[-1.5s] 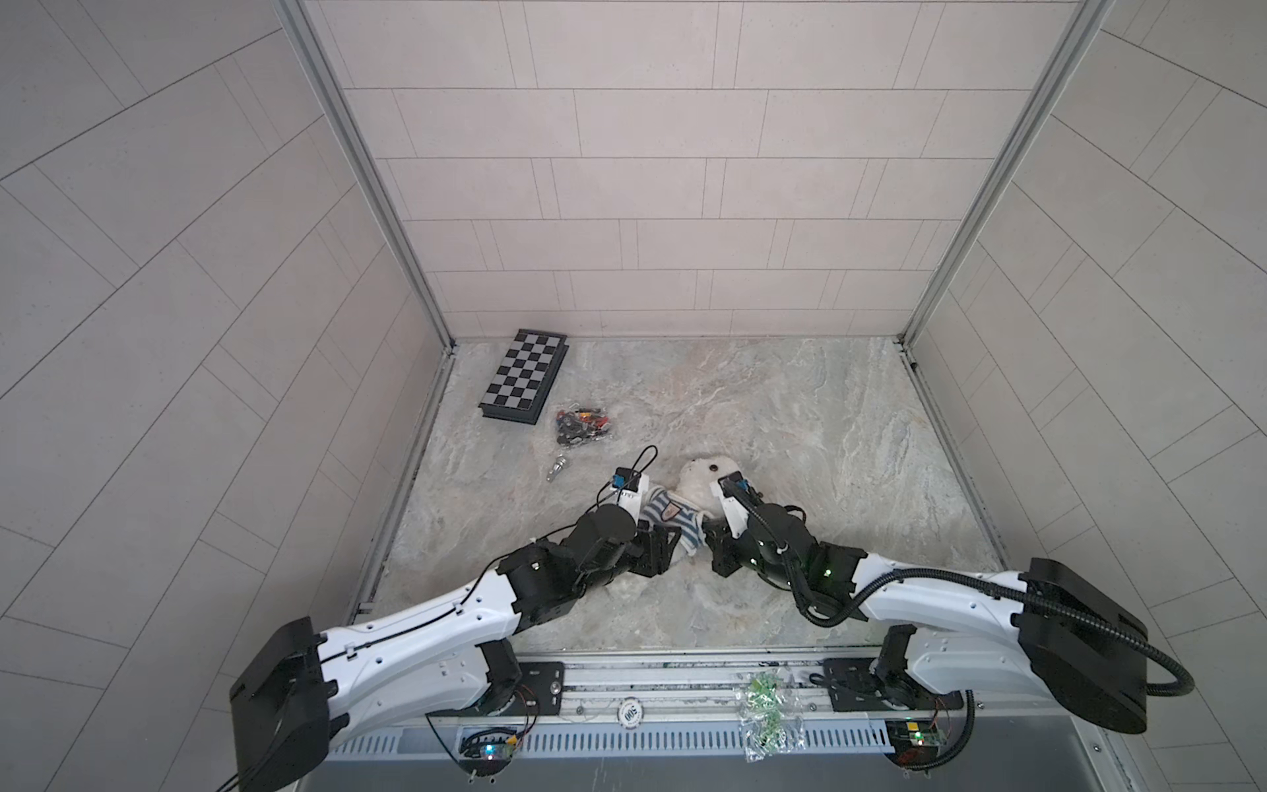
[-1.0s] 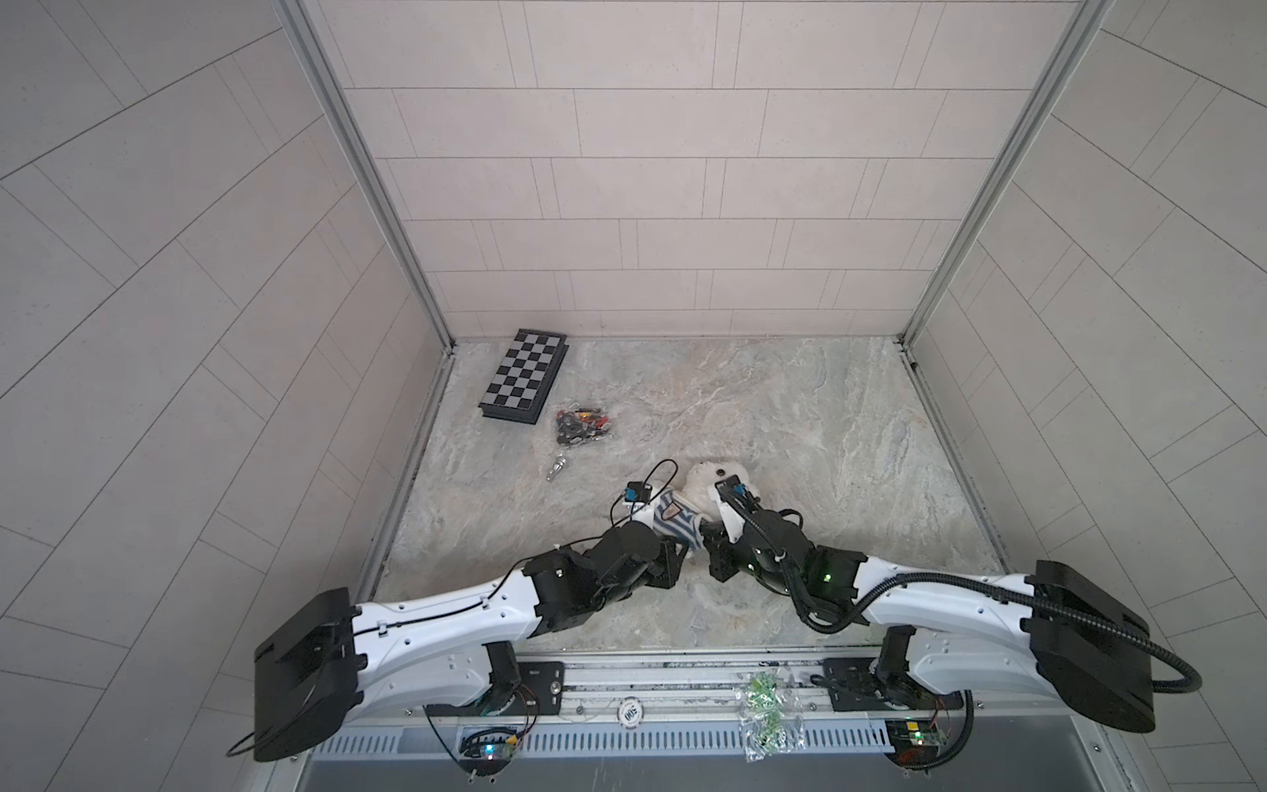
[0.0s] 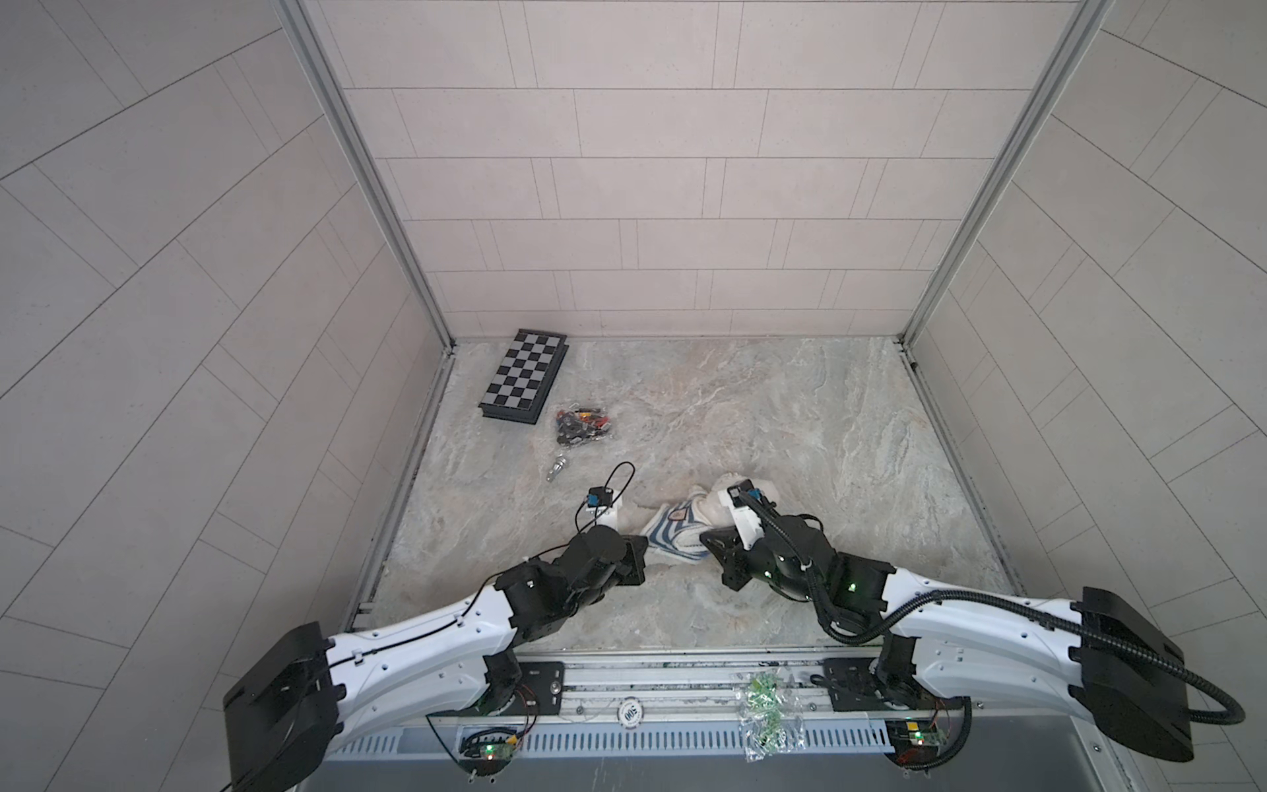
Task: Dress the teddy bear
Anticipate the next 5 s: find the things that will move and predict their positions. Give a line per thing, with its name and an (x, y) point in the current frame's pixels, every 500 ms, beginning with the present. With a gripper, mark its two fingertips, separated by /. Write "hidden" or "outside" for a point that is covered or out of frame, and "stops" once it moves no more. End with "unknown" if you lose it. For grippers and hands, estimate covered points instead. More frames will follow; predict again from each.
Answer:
white teddy bear: (689, 523) (692, 521) (696, 519) (696, 521) (695, 524) (698, 535) (700, 544) stops
right gripper: (699, 535)/(703, 541) (691, 537)/(695, 543) (683, 540)/(687, 546) (687, 537)/(691, 543) (695, 533)/(699, 539) (692, 540)/(696, 546) (686, 551)/(685, 562) (682, 557)/(675, 576) (676, 553)/(674, 566) (703, 526)/(706, 533) (712, 509)/(716, 515)

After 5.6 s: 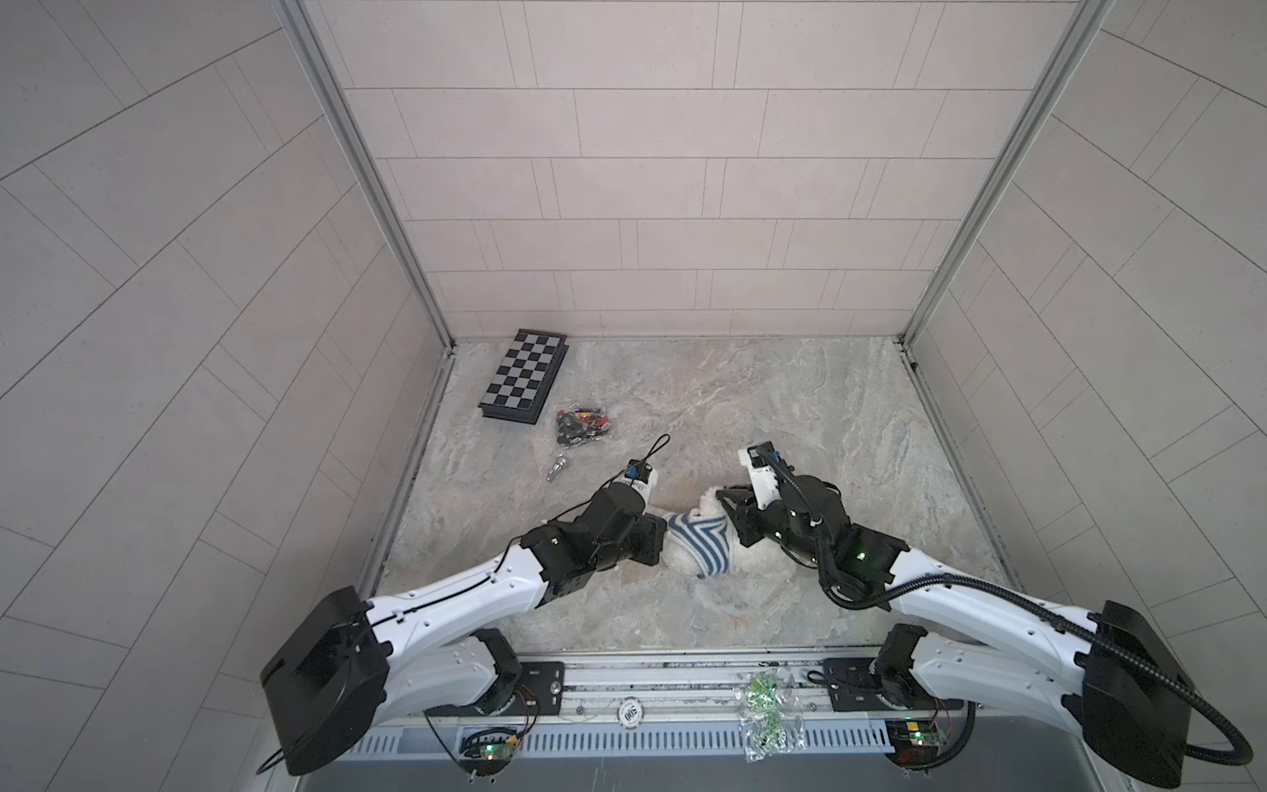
left gripper: (671, 523)/(669, 529) (671, 525)/(669, 531) (671, 525)/(669, 531) (672, 524)/(670, 530) (672, 521)/(670, 528) (681, 525)/(678, 535) (715, 551)/(712, 560) (723, 557)/(719, 565) (711, 550)/(707, 559) (702, 539)/(698, 549) (701, 529)/(697, 538)
right gripper: (717, 493)/(721, 499) (705, 495)/(687, 515) (693, 519)/(697, 525) (709, 510)/(713, 515) (725, 499)/(728, 506) (725, 491)/(728, 499) (731, 493)/(733, 501) (734, 493)/(736, 500) (736, 492)/(738, 499) (729, 492)/(732, 507) (725, 497)/(731, 532)

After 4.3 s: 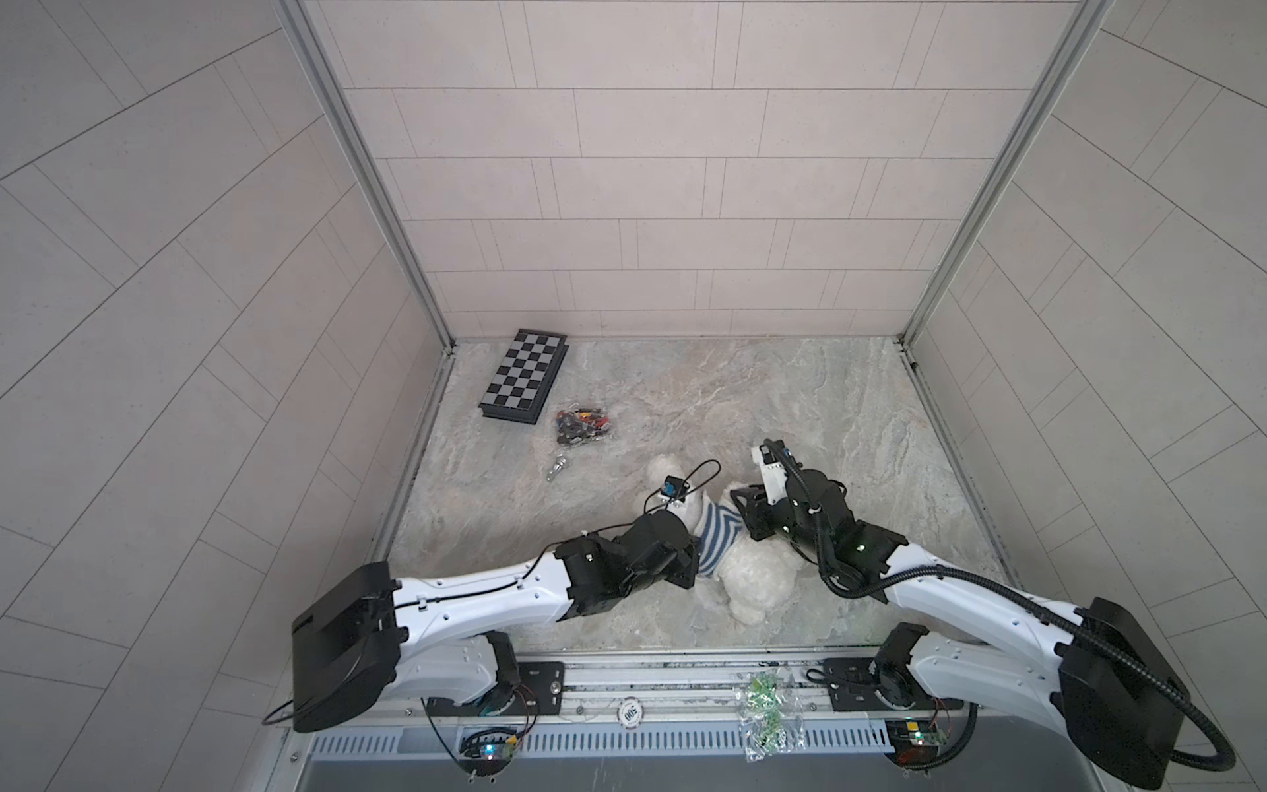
white teddy bear: (726, 544) (722, 543) (718, 541) (710, 537) (704, 534) stops
blue and white striped sweater: (715, 535) (711, 532) (708, 530) (698, 527) stops
left gripper: (703, 543)/(699, 552) (701, 533)/(697, 542) (700, 523)/(695, 531) (682, 516)/(678, 522) (668, 513)/(664, 519) (669, 515)/(665, 521) (679, 540)/(675, 547) (673, 540)/(671, 548) (654, 532)/(652, 540) (668, 532)/(665, 540) (685, 506)/(681, 514)
right gripper: (731, 491)/(732, 499) (726, 495)/(732, 524) (722, 499)/(731, 548) (722, 502)/(736, 552) (722, 503)/(739, 546) stops

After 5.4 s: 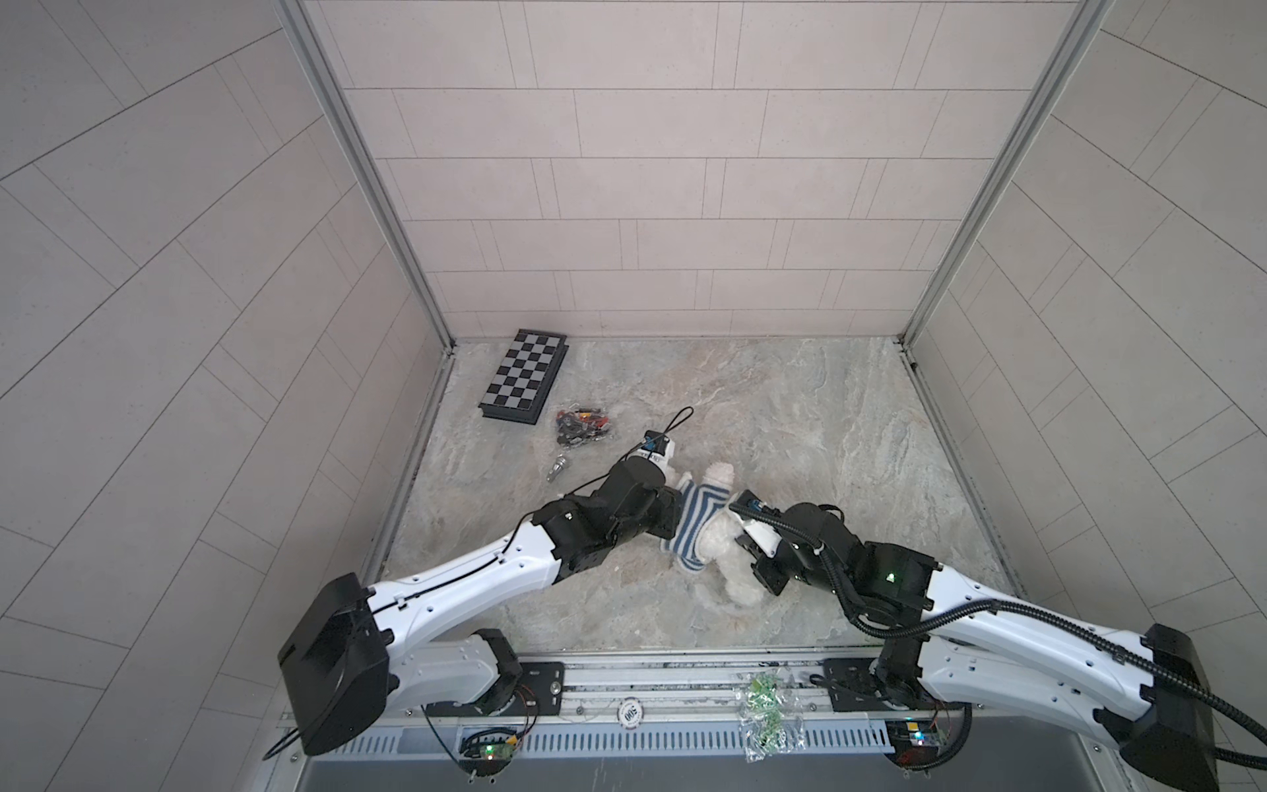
white teddy bear: (707, 529) (701, 529) (701, 529) (701, 530) (701, 529) (701, 527) (699, 528) (697, 535) (687, 543) (689, 544) (680, 522)
blue and white striped sweater: (697, 523) (689, 521) (689, 522) (689, 523) (689, 523) (687, 516) (687, 518) (687, 529) (675, 541) (675, 543) (663, 520)
left gripper: (685, 493)/(683, 501) (663, 487)/(661, 495) (666, 491)/(663, 499) (671, 525)/(666, 533) (671, 552)/(666, 560) (652, 533)/(650, 539) (654, 536)/(651, 543) (687, 509)/(679, 523) (715, 487)/(707, 513) (715, 489)/(705, 513) (699, 476)/(692, 498)
right gripper: (731, 505)/(737, 539) (737, 507)/(738, 541) (737, 507)/(737, 541) (737, 507)/(737, 541) (737, 507)/(737, 541) (737, 507)/(737, 541) (737, 507)/(735, 541) (738, 521)/(732, 546) stops

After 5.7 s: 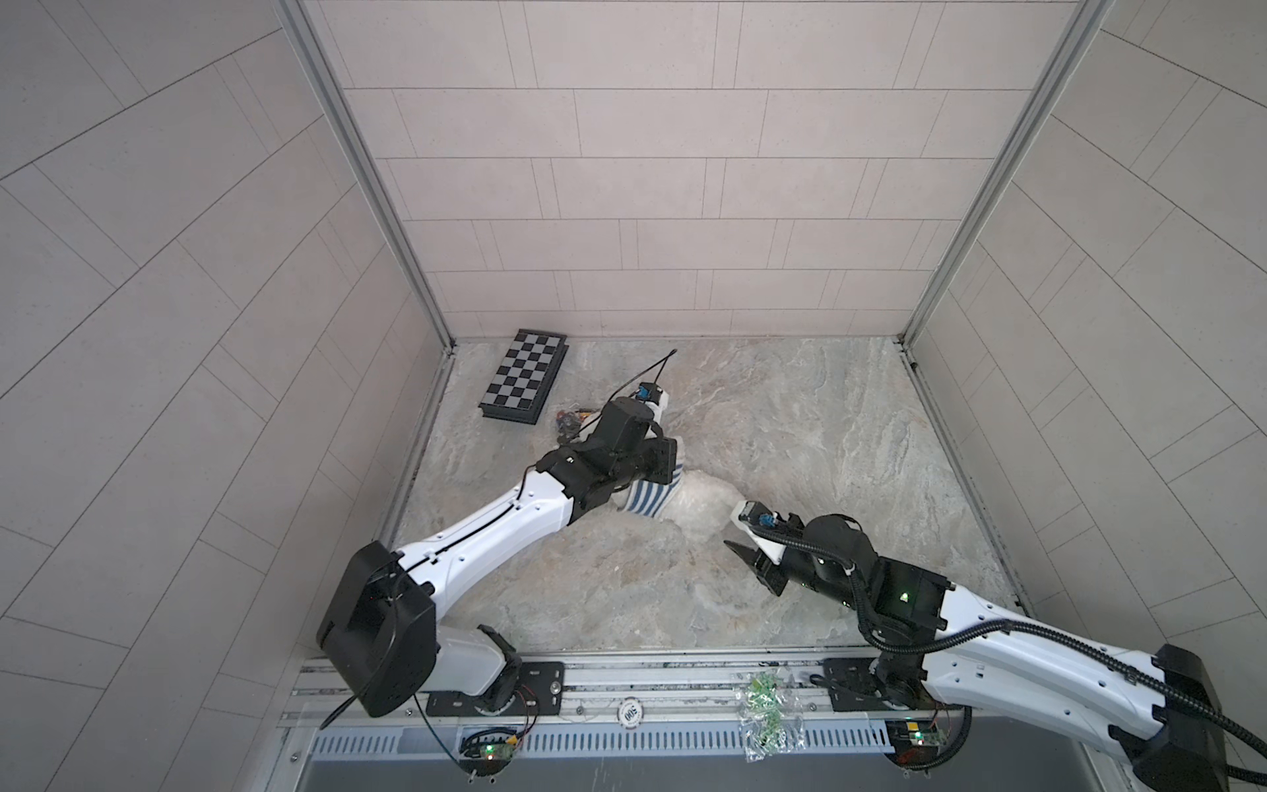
white teddy bear: (667, 491) (679, 504) (682, 528) (686, 541) (689, 541) (689, 546) (689, 551) (689, 553) (690, 543) (691, 534) (686, 532)
blue and white striped sweater: (647, 489) (661, 509) (663, 533) (669, 541) (668, 542) (670, 547) (673, 552) (675, 555) (676, 547) stops
left gripper: (677, 457)/(673, 477) (685, 489)/(681, 510) (685, 530)/(680, 551) (689, 555)/(682, 566) (674, 543)/(669, 560) (676, 553)/(671, 568) (679, 564)/(673, 576) (679, 570)/(674, 580) (672, 557)/(666, 567) (664, 544)/(658, 554) (645, 515)/(637, 531)
right gripper: (740, 517)/(725, 543) (763, 499)/(744, 514) (773, 498)/(753, 512) (768, 501)/(748, 515) (767, 502)/(748, 515) (759, 506)/(748, 518) (752, 511)/(747, 521) (747, 512)/(746, 522) (750, 499)/(744, 517) (753, 486)/(741, 513) (744, 495)/(735, 514)

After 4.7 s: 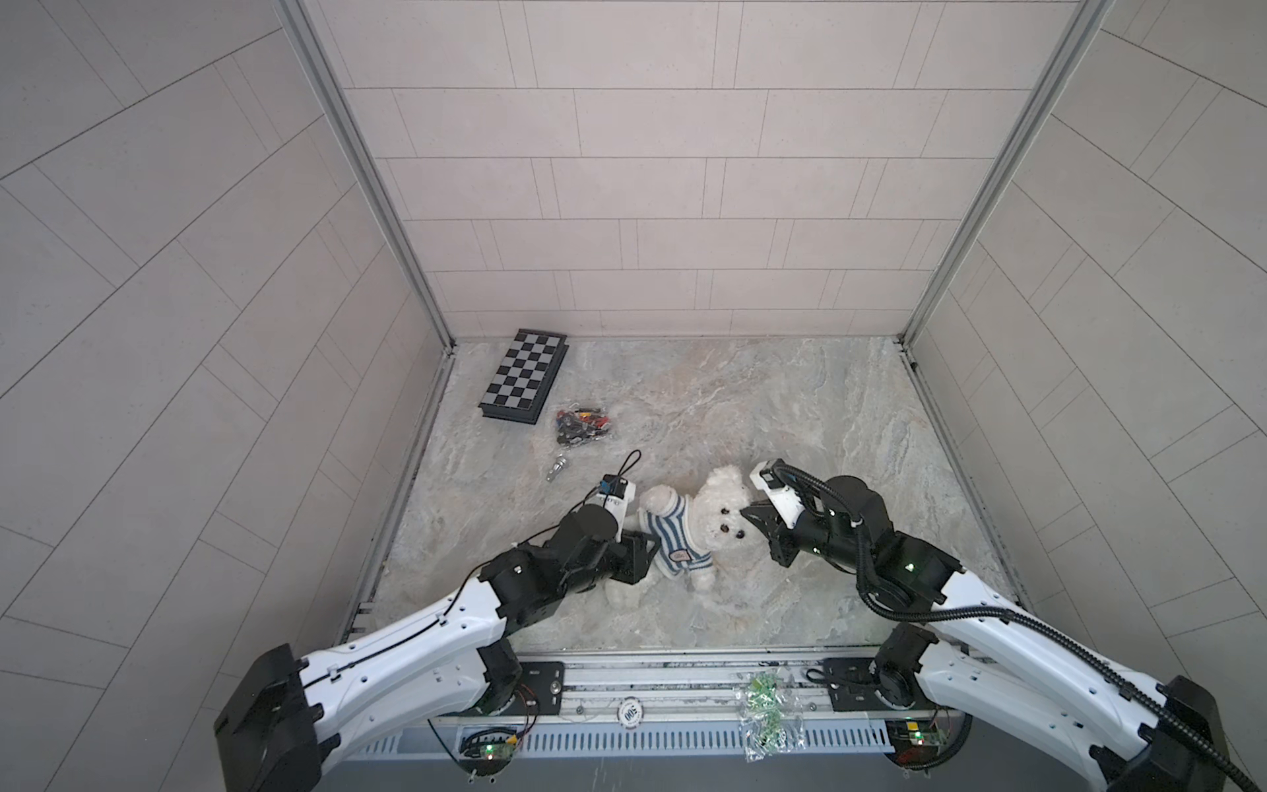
left gripper: (661, 539)/(655, 548) (639, 513)/(633, 523) (641, 510)/(636, 521) (642, 511)/(639, 522) (645, 517)/(642, 524) (641, 519)/(639, 525) (641, 517)/(639, 523) (639, 517)/(636, 523) (665, 531)/(659, 541) (659, 527)/(654, 536) (653, 525)/(649, 533)
right gripper: (754, 481)/(740, 511) (746, 499)/(737, 513) (749, 499)/(739, 510) (752, 500)/(742, 509) (756, 502)/(747, 509) (764, 503)/(756, 509) (768, 503)/(760, 509) (762, 495)/(754, 503) (760, 483)/(750, 495) stops

